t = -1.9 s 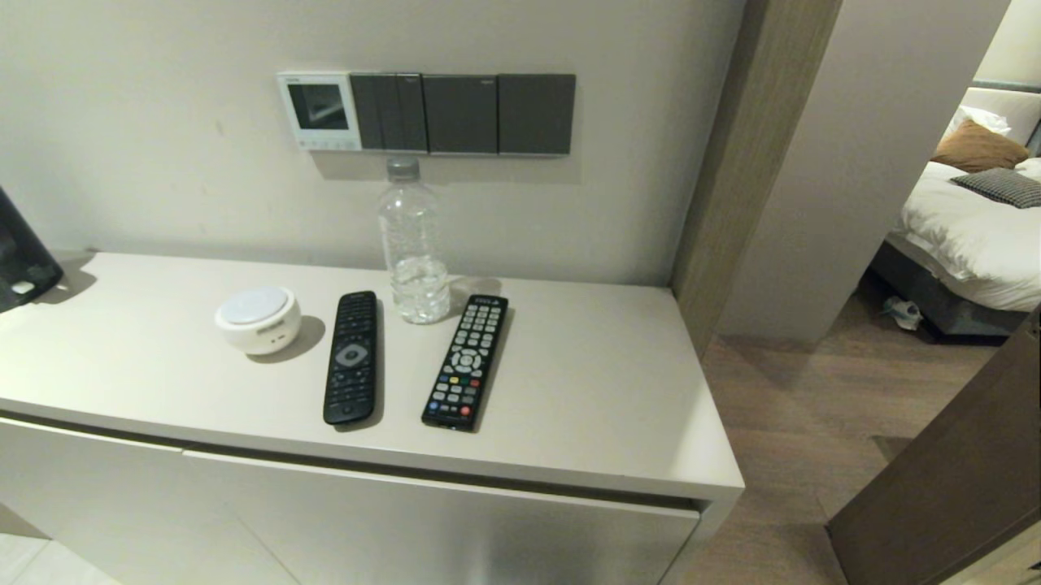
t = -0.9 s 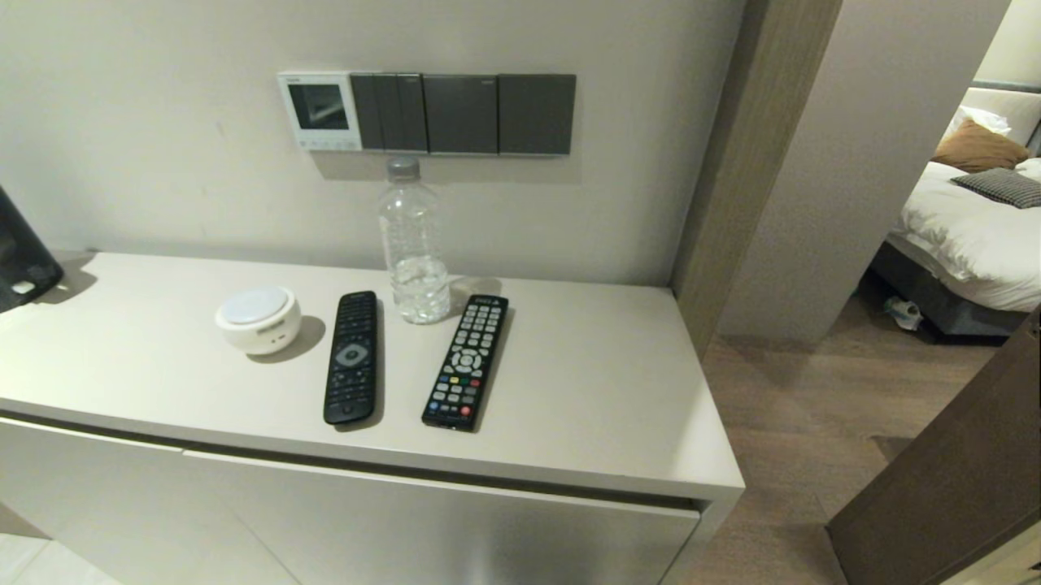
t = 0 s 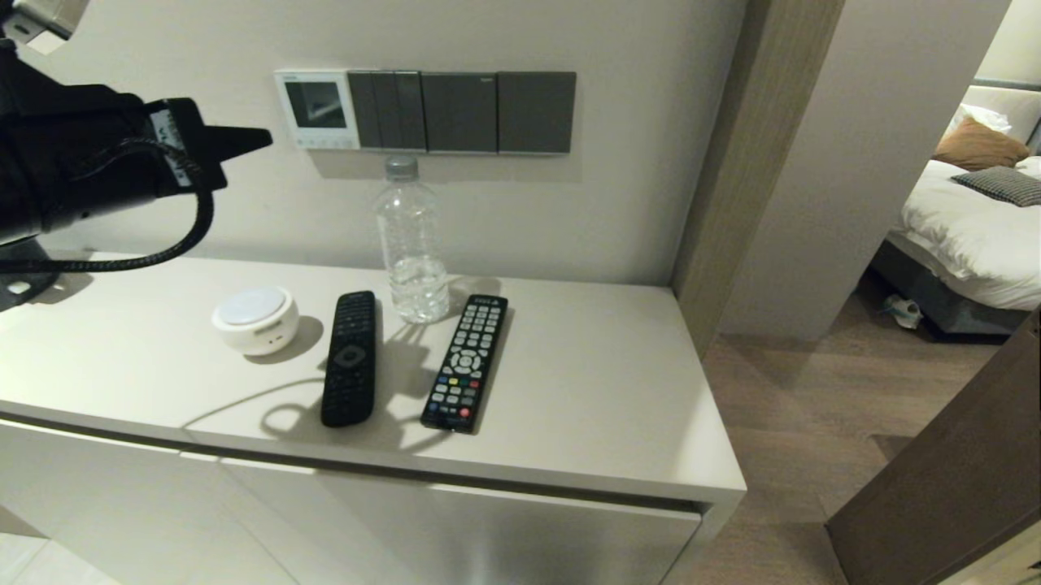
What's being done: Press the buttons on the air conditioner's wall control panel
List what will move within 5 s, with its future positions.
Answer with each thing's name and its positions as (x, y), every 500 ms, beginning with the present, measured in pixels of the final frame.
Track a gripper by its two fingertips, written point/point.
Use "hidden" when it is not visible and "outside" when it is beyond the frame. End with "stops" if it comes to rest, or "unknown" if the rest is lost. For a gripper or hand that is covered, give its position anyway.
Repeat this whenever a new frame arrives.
robot's left gripper: (261, 135)/(263, 135) (323, 125)/(324, 124) (348, 146)/(350, 146) (350, 147)/(351, 147) (358, 160)/(359, 160) (356, 161)/(358, 161) (353, 161)/(354, 161) (356, 164)/(357, 164) (352, 159)/(353, 159) (352, 162)/(353, 162) (351, 152)/(352, 152)

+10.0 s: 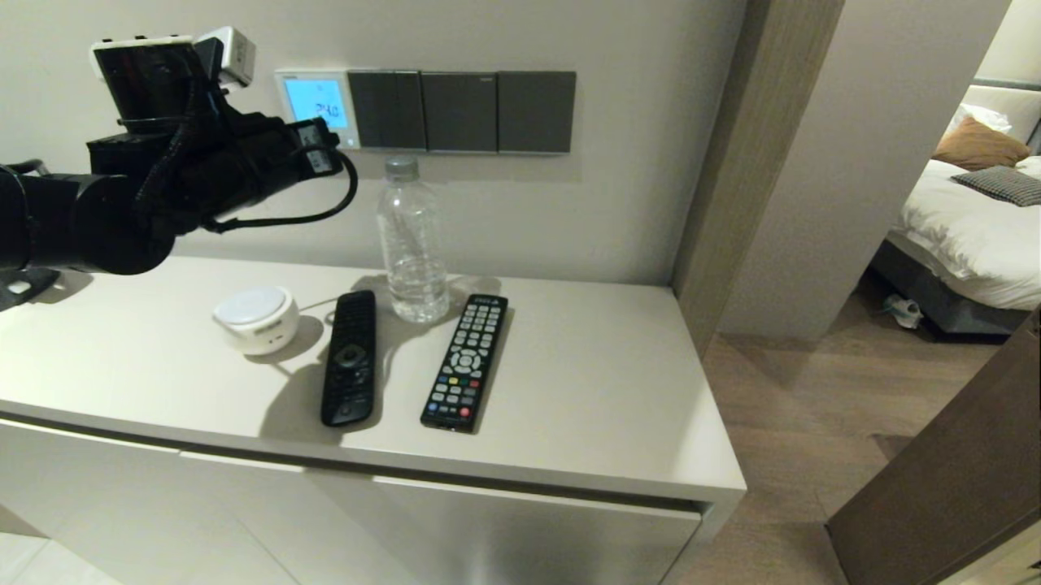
robot's left gripper: (331, 137)/(332, 136) (307, 125)/(309, 125) (298, 124)/(300, 124) (316, 140)/(318, 140) (321, 146)/(322, 146) (326, 150)/(327, 150) (317, 151)/(319, 151) (312, 152)/(313, 152) (313, 148)/(314, 148) (316, 148)/(318, 148) (322, 148)/(324, 148)

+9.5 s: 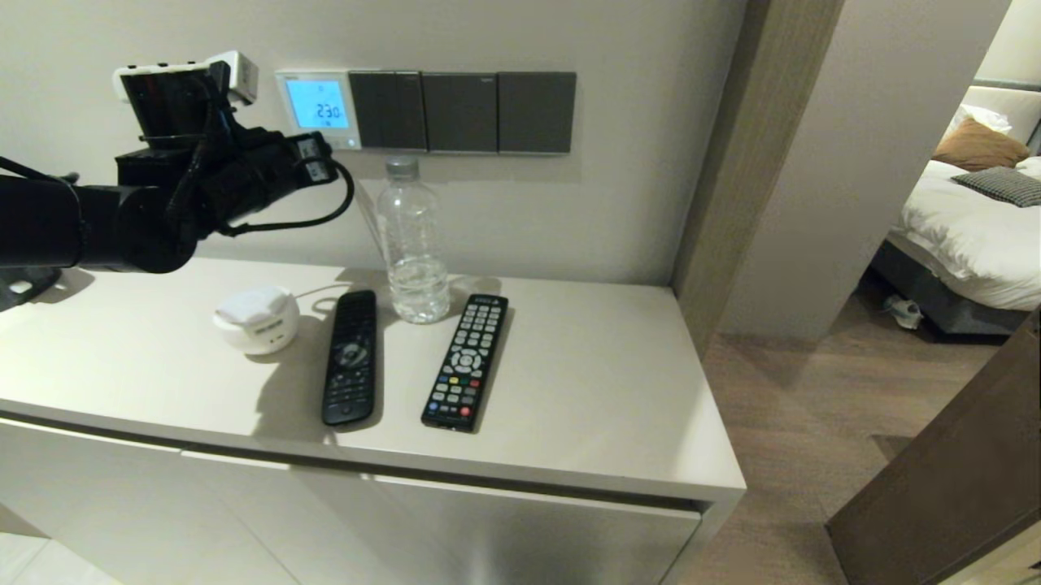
robot's left gripper: (323, 147)/(324, 147) (315, 141)/(316, 141) (314, 140)/(315, 140) (321, 147)/(322, 147) (324, 151)/(326, 151) (317, 146)/(319, 145) (318, 145)/(319, 145) (323, 148)/(325, 148) (323, 150)/(324, 150) (294, 131)/(296, 130) (240, 136)/(242, 135)

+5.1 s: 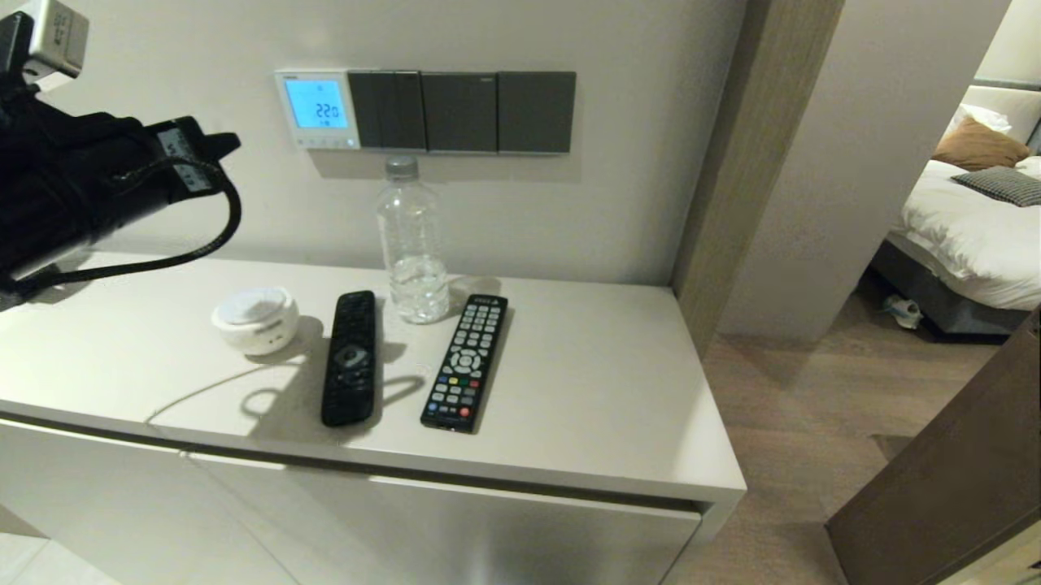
robot's left gripper: (227, 139)/(229, 138) (86, 226)/(89, 226) (8, 380)/(10, 380) outside outside outside outside outside stops

